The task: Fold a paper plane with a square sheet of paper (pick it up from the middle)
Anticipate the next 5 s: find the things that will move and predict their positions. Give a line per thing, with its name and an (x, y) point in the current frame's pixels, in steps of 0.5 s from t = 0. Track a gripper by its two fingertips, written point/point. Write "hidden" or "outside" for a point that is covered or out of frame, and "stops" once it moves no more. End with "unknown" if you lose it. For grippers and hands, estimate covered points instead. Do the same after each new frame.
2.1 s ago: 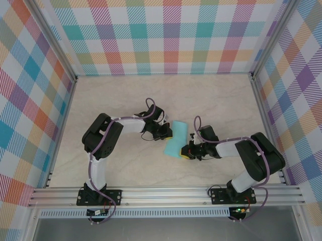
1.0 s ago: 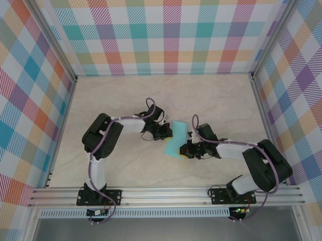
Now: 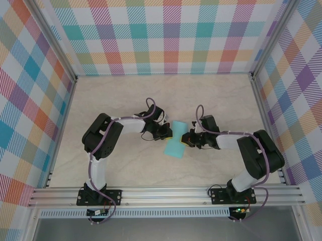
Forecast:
robot's right gripper: (180, 141)/(180, 141) (181, 142)/(181, 142) (182, 137)/(182, 137) (183, 133)/(183, 133) (184, 135)/(184, 135) (185, 129)/(185, 129) (186, 128)/(186, 128) (186, 128)/(186, 128) (188, 125)/(188, 125) (188, 127)/(188, 127) (184, 138)/(184, 138)

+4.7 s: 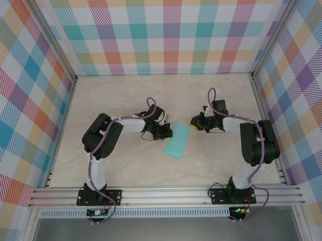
robot's left gripper: (172, 138)/(172, 138) (172, 138)/(172, 138) (172, 138)/(172, 138) (172, 138)/(172, 138) (170, 139)/(170, 139) (164, 138)/(166, 137) (161, 137)/(163, 136) stops
robot's right gripper: (189, 124)/(189, 124) (180, 145)/(180, 145) (180, 154)/(180, 154) (180, 158)/(180, 158) (185, 142)/(188, 144) (184, 136)/(187, 138) (181, 134)/(183, 136) (184, 130)/(189, 132) (184, 130)/(189, 132) (180, 128)/(185, 130) (182, 127)/(188, 130)

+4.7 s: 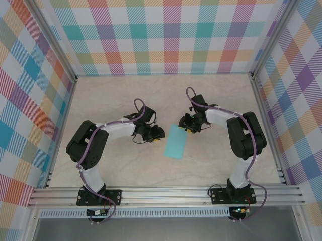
robot's right gripper: (180, 127)/(185, 130) (182, 127)/(188, 130) (180, 128)/(186, 131) (181, 128)/(187, 130) (180, 128)/(186, 130) (177, 126)/(182, 129) (181, 141)/(184, 143) (180, 141)/(183, 143) stops

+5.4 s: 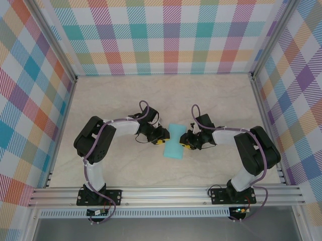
robot's left gripper: (165, 142)/(169, 140) (161, 146)/(167, 143) (162, 151)/(169, 148) (164, 151)/(170, 149) (165, 151)/(171, 149) (168, 148)/(173, 145) (170, 144)/(173, 142) stops
robot's right gripper: (179, 143)/(182, 145) (180, 143)/(182, 145) (180, 143)/(182, 145) (180, 143)/(182, 145) (180, 143)/(182, 145) (180, 143)/(183, 145) (180, 142)/(185, 145) (169, 155)/(178, 152) (165, 157)/(174, 151) (166, 154)/(173, 149) (167, 153)/(174, 149)

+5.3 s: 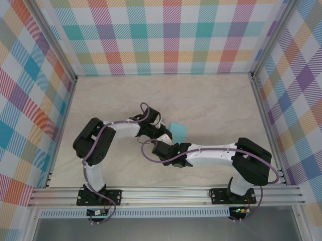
robot's left gripper: (171, 142)/(173, 140) (171, 142)/(173, 140) (171, 142)/(173, 141) (170, 142)/(172, 140) (163, 139)/(168, 137) (160, 139)/(165, 136) (160, 140)/(165, 138) (162, 141)/(167, 139) (165, 142)/(169, 140) (167, 142)/(170, 141) (171, 139)/(173, 138)
robot's right gripper: (164, 156)/(174, 149) (164, 155)/(174, 149) (168, 152)/(174, 148) (173, 151)/(173, 150) (174, 150)/(174, 150) (176, 147)/(176, 147) (179, 146)/(180, 146) stops

